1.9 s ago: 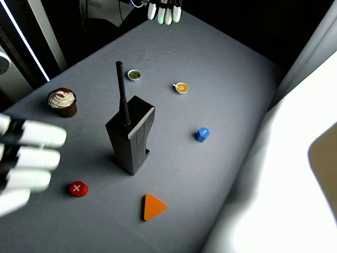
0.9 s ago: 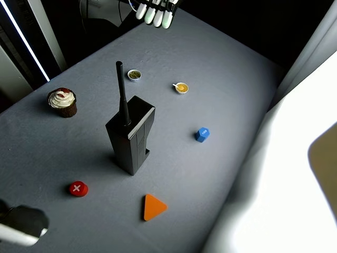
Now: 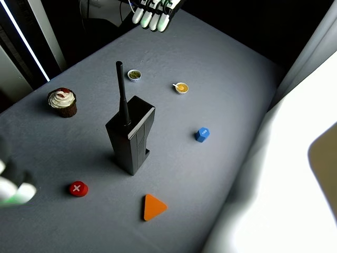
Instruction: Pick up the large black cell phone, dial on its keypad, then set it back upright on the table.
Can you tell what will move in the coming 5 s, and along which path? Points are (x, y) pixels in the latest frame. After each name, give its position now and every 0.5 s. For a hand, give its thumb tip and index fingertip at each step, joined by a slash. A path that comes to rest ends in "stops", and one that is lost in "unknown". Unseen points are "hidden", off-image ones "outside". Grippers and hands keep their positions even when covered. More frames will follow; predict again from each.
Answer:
left robot hand: (0, 90)/(17, 189) (0, 108)/(18, 212) (21, 102)/(46, 207) (42, 95)/(73, 202) (64, 91)/(103, 195) (85, 95)/(128, 186) (99, 95)/(142, 178) (109, 96)/(153, 175) (118, 101)/(161, 180) (122, 94)/(165, 171) (123, 88)/(166, 163)
right robot hand: (141, 0)/(135, 23) (136, 0)/(128, 22) (133, 0)/(123, 23) (131, 0)/(118, 25) (128, 0)/(114, 26) (130, 0)/(116, 27) (136, 3)/(124, 34) (139, 6)/(128, 39) (138, 6)/(127, 38) (137, 5)/(126, 37) (136, 5)/(123, 38)

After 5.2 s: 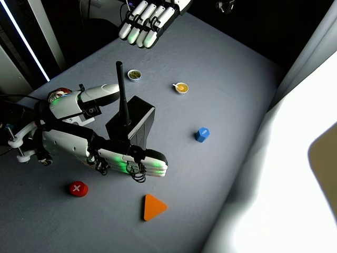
large black cell phone: (131, 131) (131, 131) (133, 130) (137, 131) (137, 126) (141, 116) (138, 101) (128, 82) (121, 71) (118, 64) (115, 58)
left robot hand: (123, 89)/(166, 163) (128, 91)/(169, 154) (132, 94)/(172, 147) (135, 102)/(171, 146) (133, 98)/(153, 106) (136, 85)/(157, 90) (128, 68)/(151, 68) (110, 46)/(135, 38) (101, 31)/(126, 19) (98, 23)/(123, 11) (96, 15)/(120, 3)
right robot hand: (135, 6)/(122, 38) (135, 7)/(122, 39) (135, 7)/(122, 40) (135, 7)/(122, 40) (135, 8)/(122, 41) (135, 8)/(121, 40) (135, 9)/(122, 42) (136, 12)/(123, 38) (142, 17)/(126, 38) (152, 24)/(133, 46) (161, 31)/(140, 53)

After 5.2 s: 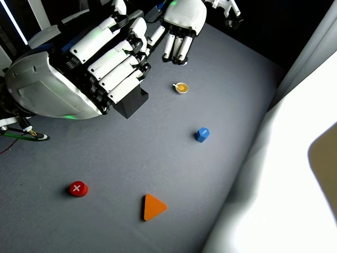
large black cell phone: (114, 55) (112, 52) (110, 48) (110, 49) (111, 47) (110, 49) (110, 53) (113, 69) (118, 85) (119, 96) (117, 101)
left robot hand: (95, 12)/(119, 0) (94, 6)/(118, 0) (93, 1)/(117, 0) (94, 3)/(118, 0) (95, 0)/(119, 0) (94, 0)/(119, 0) (95, 4)/(119, 2) (98, 21)/(122, 13) (104, 44)/(128, 37) (106, 60)/(130, 56) (105, 69)/(128, 65)
right robot hand: (164, 34)/(142, 55) (171, 38)/(149, 58) (177, 42)/(154, 60) (175, 39)/(149, 54) (163, 40)/(136, 48) (160, 42)/(133, 51) (160, 44)/(134, 55) (173, 41)/(149, 56) (175, 38)/(150, 54) (166, 36)/(149, 55) (155, 34)/(152, 60)

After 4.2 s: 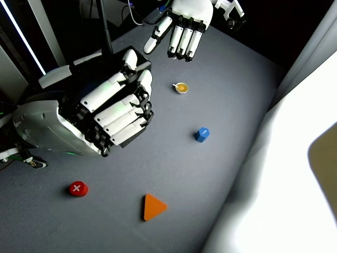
large black cell phone: (120, 92) (118, 98) (116, 104) (115, 109) (114, 113) (115, 117) (114, 118) stops
left robot hand: (107, 54)/(132, 50) (106, 63)/(129, 60) (105, 72)/(127, 69) (104, 80)/(125, 77) (102, 85)/(123, 82) (103, 89)/(123, 87) (103, 90)/(123, 88) (103, 90)/(122, 89) (104, 90)/(121, 91) (102, 88)/(122, 97) (92, 82)/(137, 114)
right robot hand: (173, 37)/(146, 53) (162, 35)/(150, 57) (151, 34)/(154, 62) (143, 33)/(156, 65) stops

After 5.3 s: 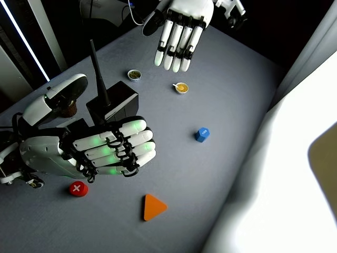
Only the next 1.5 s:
left robot hand: (86, 77)/(146, 124) (72, 69)/(146, 130) (68, 63)/(148, 128) (60, 57)/(144, 128)
right robot hand: (145, 35)/(157, 65) (145, 34)/(157, 66) (142, 30)/(155, 62) (135, 20)/(148, 52)

